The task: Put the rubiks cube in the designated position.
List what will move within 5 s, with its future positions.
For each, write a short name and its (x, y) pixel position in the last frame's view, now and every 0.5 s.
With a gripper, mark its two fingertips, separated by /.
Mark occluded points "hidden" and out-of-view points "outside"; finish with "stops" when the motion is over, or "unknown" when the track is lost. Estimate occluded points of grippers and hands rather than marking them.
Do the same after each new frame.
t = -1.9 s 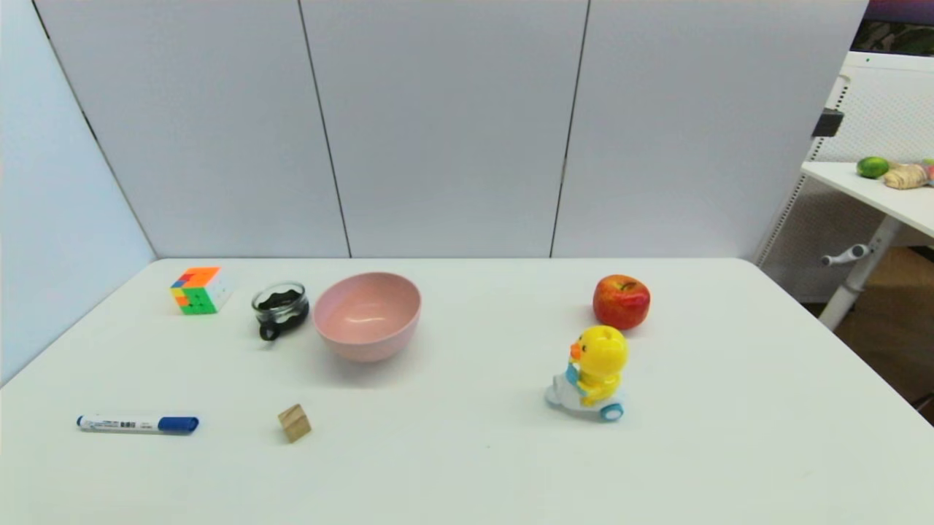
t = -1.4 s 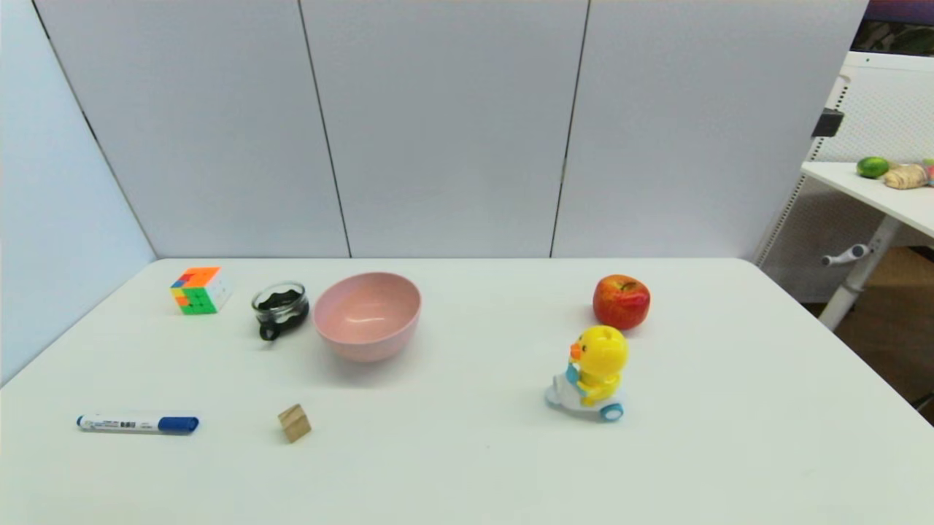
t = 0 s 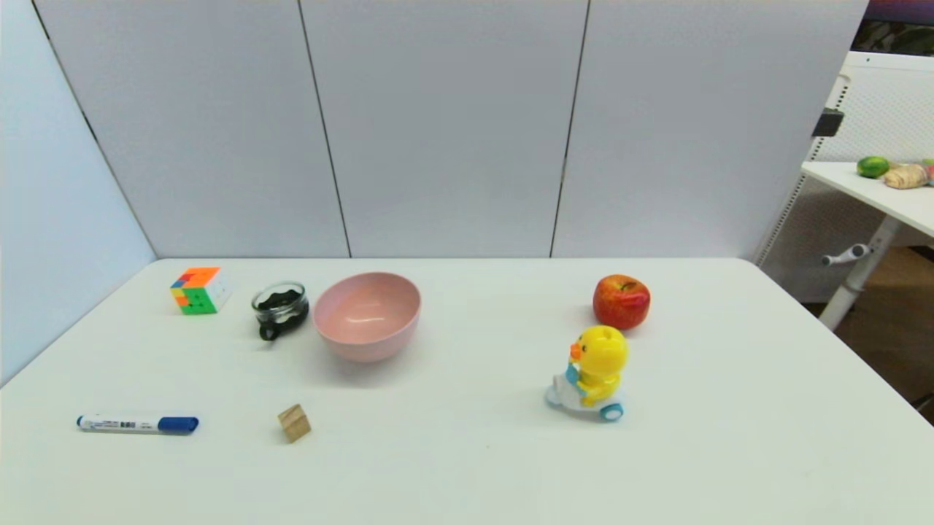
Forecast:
robot's left gripper: outside outside/(47, 198) (39, 211)/(137, 206) (133, 246)/(206, 247) (150, 272)/(218, 275) (157, 278)/(224, 282) (166, 278)/(230, 281) (172, 280)/(235, 283) (173, 280)/(236, 283) (182, 278)/(228, 279) (189, 278)/(225, 279)

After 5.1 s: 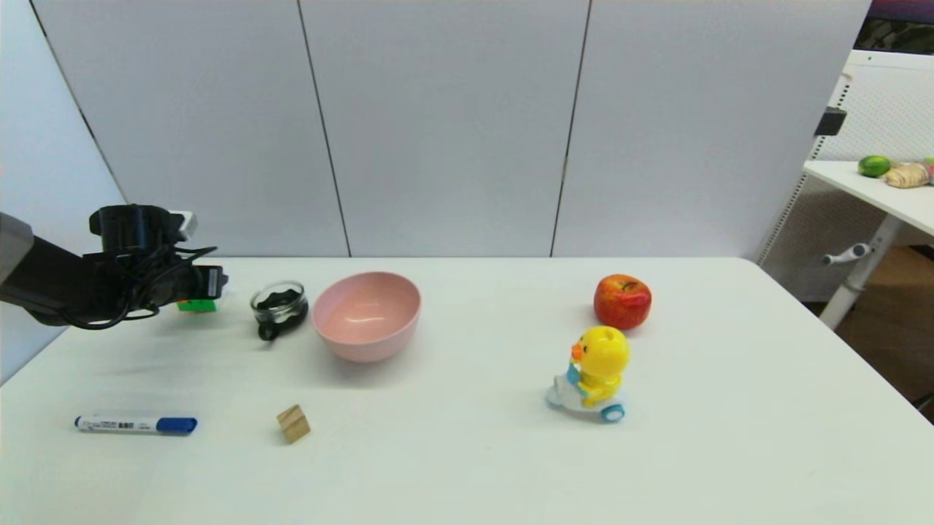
multicoloured Rubik's cube: (197, 287) (199, 217) (270, 181) (384, 218) (473, 277) (485, 299) (478, 313) stops
robot's left gripper: (189, 277)/(225, 279) (175, 195)/(215, 195) (248, 161)/(289, 164) (395, 192)/(436, 204) (472, 255)/(511, 273) (487, 279)/(522, 294) (472, 295)/(504, 308) (463, 295)/(506, 313) (458, 271)/(511, 291) (424, 198)/(489, 211) (215, 186)/(295, 194)

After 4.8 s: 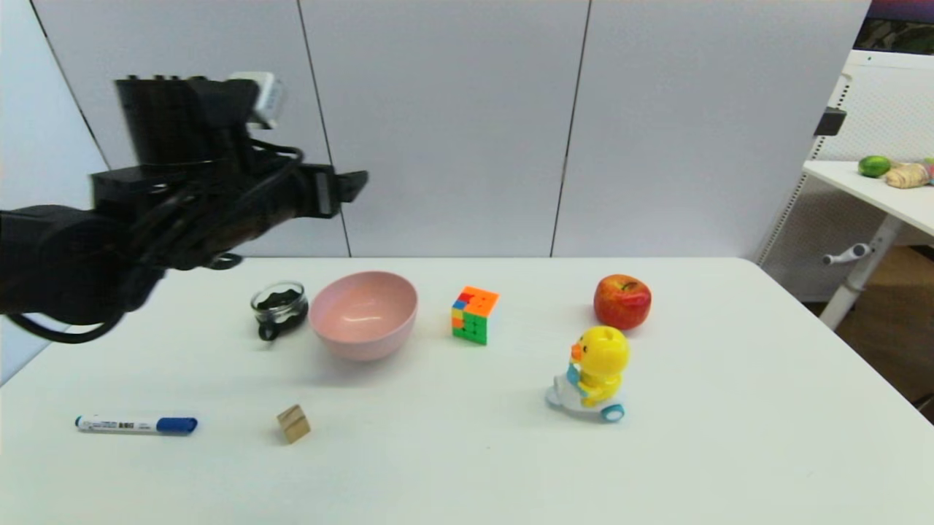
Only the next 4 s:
robot's left gripper: (311, 168)/(382, 176) (121, 241)/(219, 252) (23, 419)/(140, 438) outside outside outside stops

